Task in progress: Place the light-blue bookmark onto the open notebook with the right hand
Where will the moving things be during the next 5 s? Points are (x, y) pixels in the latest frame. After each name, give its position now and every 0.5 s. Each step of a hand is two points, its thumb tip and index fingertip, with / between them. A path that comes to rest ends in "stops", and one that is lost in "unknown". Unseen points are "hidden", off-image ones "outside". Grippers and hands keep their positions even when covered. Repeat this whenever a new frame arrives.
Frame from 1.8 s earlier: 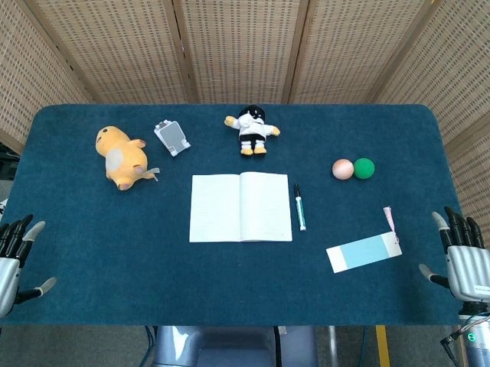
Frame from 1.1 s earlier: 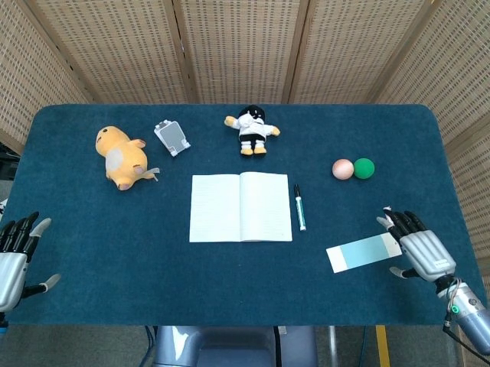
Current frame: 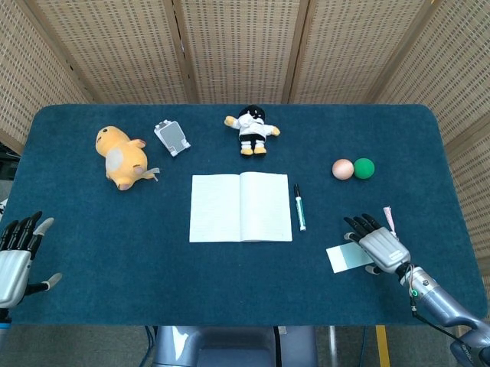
light-blue bookmark with pink tassel: (364, 252) (364, 252) (364, 252) (364, 252) (364, 253) (364, 253) (363, 253) (361, 249) (353, 238) (320, 210) (273, 193)
left robot hand: (60, 275)/(52, 219) (61, 275)/(54, 220) (62, 276)/(55, 221) (62, 276)/(55, 221) (62, 276)/(55, 221) (62, 276)/(55, 221) (62, 277)/(55, 221) (62, 277)/(55, 221) (61, 276)/(53, 221) (57, 271)/(48, 216) (53, 263)/(40, 208)
right robot hand: (366, 268)/(345, 236) (362, 268)/(341, 239) (359, 268)/(338, 239) (358, 268)/(338, 241) (358, 268)/(338, 243) (357, 268)/(338, 243) (356, 268)/(338, 243) (355, 265)/(338, 239) (347, 255)/(329, 227) (317, 229)/(297, 203) (262, 217)/(244, 198)

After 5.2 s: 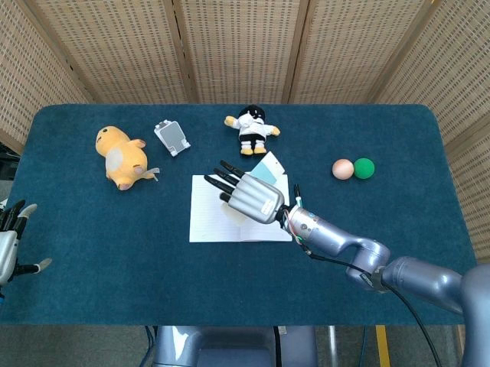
light-blue bookmark with pink tassel: (253, 188) (226, 187) (224, 190) (221, 197) (216, 206) (213, 211) (213, 211) (214, 211) (217, 211) (228, 208) (229, 208)
left robot hand: (51, 260)/(36, 206) (51, 258)/(38, 203) (54, 258)/(41, 204) (54, 258)/(42, 204) (55, 259)/(43, 205) (57, 259)/(46, 205) (58, 259)/(48, 205) stops
right robot hand: (238, 214)/(222, 199) (210, 217)/(194, 214) (208, 222)/(191, 219) (211, 226)/(190, 227) (225, 218)/(191, 232) (234, 211)/(195, 224) (234, 216)/(206, 215) (233, 220)/(211, 214) (235, 224)/(214, 217) (246, 223)/(225, 215) (256, 222)/(235, 213)

